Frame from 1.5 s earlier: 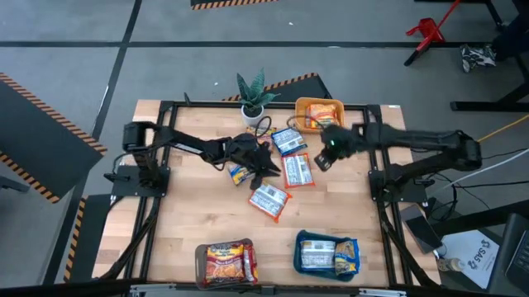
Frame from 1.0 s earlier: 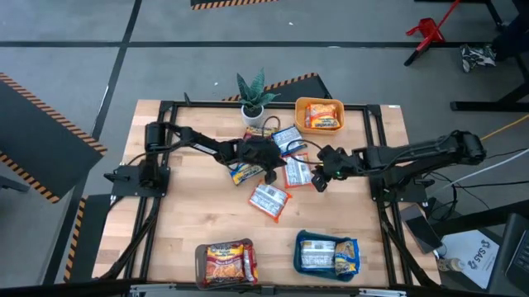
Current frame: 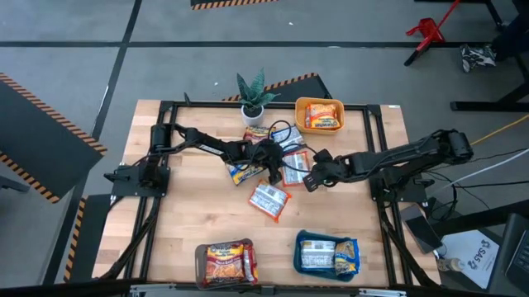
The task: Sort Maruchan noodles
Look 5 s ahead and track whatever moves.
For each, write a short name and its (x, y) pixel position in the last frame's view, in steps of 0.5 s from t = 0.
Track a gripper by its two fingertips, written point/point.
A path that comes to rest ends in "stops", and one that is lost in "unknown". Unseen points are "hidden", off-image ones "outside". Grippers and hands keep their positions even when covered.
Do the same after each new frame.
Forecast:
orange noodle packet: (296, 169) (296, 169) (296, 169) (296, 168) (294, 169) (293, 170) (292, 167) (294, 151) (316, 122) (323, 109) (324, 111)
robot's left gripper: (283, 166)/(283, 166) (282, 168)/(282, 168) (281, 169)/(281, 169) (280, 169)/(280, 169) (280, 169)/(280, 169) (280, 169)/(280, 169) (277, 172)/(277, 172) (268, 168)/(268, 168) (266, 167)/(266, 167) stops
robot's right gripper: (310, 174)/(315, 172) (303, 171)/(313, 166) (304, 166)/(316, 163) (296, 165)/(308, 163) (292, 168)/(302, 167) (290, 169)/(299, 167) (288, 170)/(291, 169) (288, 165)/(292, 163) (313, 114)/(315, 109) (321, 109)/(321, 104) (324, 111)/(324, 107)

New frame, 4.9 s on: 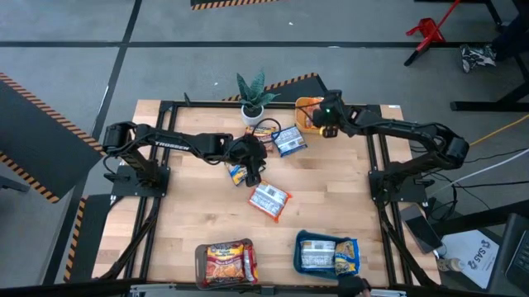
robot's right gripper: (322, 111)/(322, 106) (323, 114)/(323, 108) (324, 111)/(325, 105) (323, 113)/(325, 104) (321, 113)/(323, 101) (326, 123)/(327, 111) (324, 121)/(325, 110) (322, 117)/(325, 106) (326, 139)/(329, 131) (332, 128)/(332, 128) (330, 131)/(330, 131)

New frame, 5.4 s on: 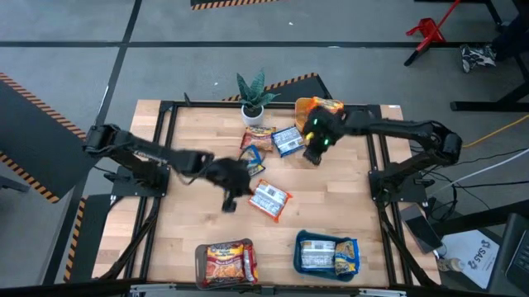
robot's left gripper: (255, 192)/(255, 192) (250, 196)/(250, 196) (254, 199)/(254, 199) (257, 199)/(257, 199) (261, 202)/(261, 202) (255, 202)/(255, 202) (255, 201)/(255, 201) (254, 200)/(254, 200) (254, 199)/(254, 199) stops
robot's right gripper: (303, 156)/(304, 155) (291, 172)/(292, 171) (288, 182)/(290, 178) (283, 186)/(287, 179) (283, 186)/(287, 180) (284, 187)/(289, 182) (275, 190)/(283, 182) (266, 189)/(275, 183) (268, 193)/(278, 189) (266, 199)/(269, 186) (271, 206)/(267, 191)

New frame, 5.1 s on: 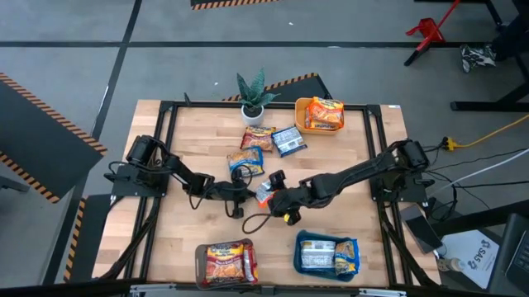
orange noodle packet: (267, 193) (267, 193) (267, 192) (269, 189) (274, 146) (295, 113) (307, 96) (305, 104) (303, 109) stops
robot's left gripper: (254, 195)/(254, 195) (254, 195)/(254, 195) (254, 195)/(254, 195) (252, 192)/(252, 192) (241, 183)/(241, 183) stops
robot's right gripper: (272, 205)/(267, 192) (273, 197)/(269, 188) (274, 196)/(272, 192) (276, 186)/(276, 185) (279, 151)/(280, 150) (305, 91)/(306, 91) (306, 92)/(306, 92) (309, 96)/(309, 96) (310, 106)/(311, 106) (308, 109)/(308, 109) (306, 104)/(307, 104)

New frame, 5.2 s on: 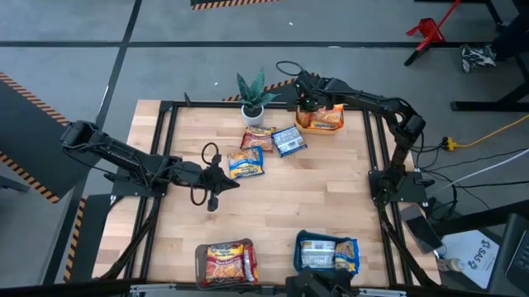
robot's left gripper: (240, 186)/(240, 186) (239, 183)/(239, 183) (235, 179)/(235, 179) (229, 165)/(229, 165) (235, 161)/(235, 161) (236, 164)/(236, 164) (235, 166)/(235, 166) (231, 171)/(231, 171) (231, 171)/(231, 171) (236, 168)/(236, 168) (236, 168)/(236, 168)
robot's right gripper: (303, 107)/(303, 107) (299, 105)/(306, 104) (290, 101)/(298, 97) (272, 147)/(277, 138) (266, 157)/(272, 150) (263, 158)/(270, 153) (262, 157)/(269, 154) (261, 159)/(269, 156) (247, 160)/(254, 153) (242, 165)/(249, 155) (237, 168)/(244, 159)

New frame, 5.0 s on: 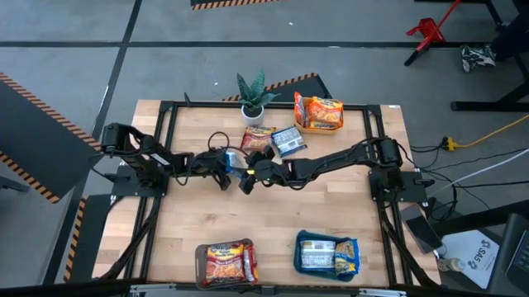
blue and yellow noodle packet: (237, 163) (237, 163) (239, 163) (239, 161) (240, 160) (240, 159) (240, 158) (249, 169) (259, 183) (281, 216) (304, 253)
robot's left gripper: (236, 168)/(236, 168) (239, 166)/(239, 166) (241, 167)/(241, 167) (243, 167)/(243, 167) (243, 166)/(243, 166) (243, 166)/(243, 166) (242, 168)/(242, 168) (243, 175)/(243, 175) stops
robot's right gripper: (237, 168)/(244, 159) (235, 169)/(243, 159) (236, 172)/(243, 161) (238, 174)/(245, 163) (237, 169)/(244, 159) (237, 167)/(244, 157) (241, 162)/(243, 160) (244, 163)/(244, 163) (261, 174)/(261, 174) (280, 212)/(280, 212) (316, 256)/(316, 256)

